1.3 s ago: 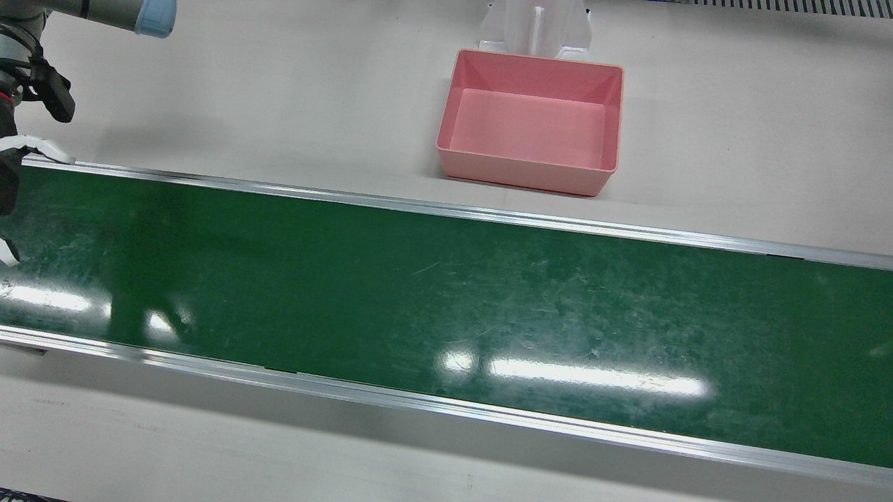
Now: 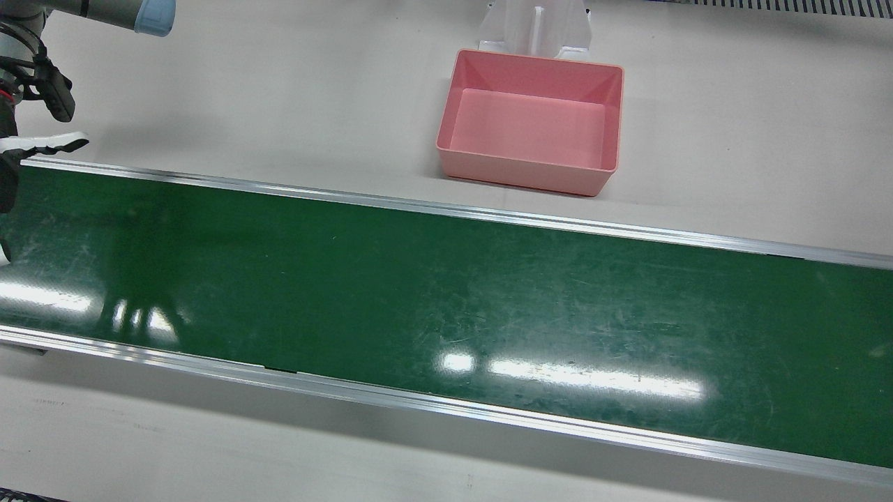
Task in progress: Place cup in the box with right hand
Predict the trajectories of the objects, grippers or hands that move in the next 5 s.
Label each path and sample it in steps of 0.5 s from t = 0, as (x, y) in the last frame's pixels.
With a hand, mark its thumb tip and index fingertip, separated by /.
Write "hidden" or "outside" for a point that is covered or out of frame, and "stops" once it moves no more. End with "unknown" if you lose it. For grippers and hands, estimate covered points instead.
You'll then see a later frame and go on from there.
light blue plastic cup: hidden hidden hidden (698, 322) (607, 309) (517, 296) (426, 284) (342, 273) (258, 262) (196, 250) (156, 240)
white five-fingered robot hand: (87, 137)/(7, 264) (102, 142)/(35, 264) (117, 147)/(62, 264) (133, 156)/(90, 267) (156, 189)/(115, 291) (174, 206)/(135, 305) (184, 202)/(148, 304) (194, 197)/(161, 303) (204, 192)/(173, 302) (204, 204)/(180, 291) (211, 206)/(196, 254)

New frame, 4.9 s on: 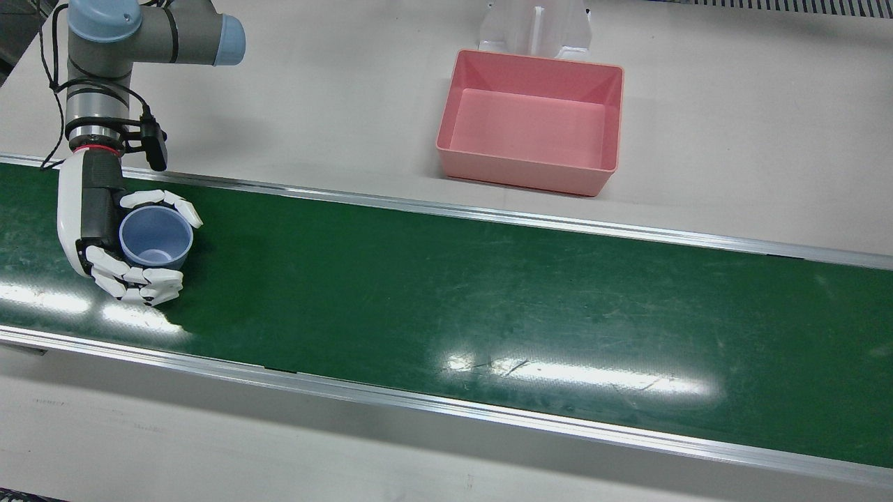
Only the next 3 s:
light blue plastic cup: (156, 240) hidden hidden hidden hidden hidden (513, 148)
white five-fingered robot hand: (199, 224)/(181, 276) (269, 108)/(270, 140) (340, 0)/(359, 13) (433, 0)/(450, 6) (511, 0)/(527, 0) (511, 0)/(530, 3) (511, 0)/(533, 6)

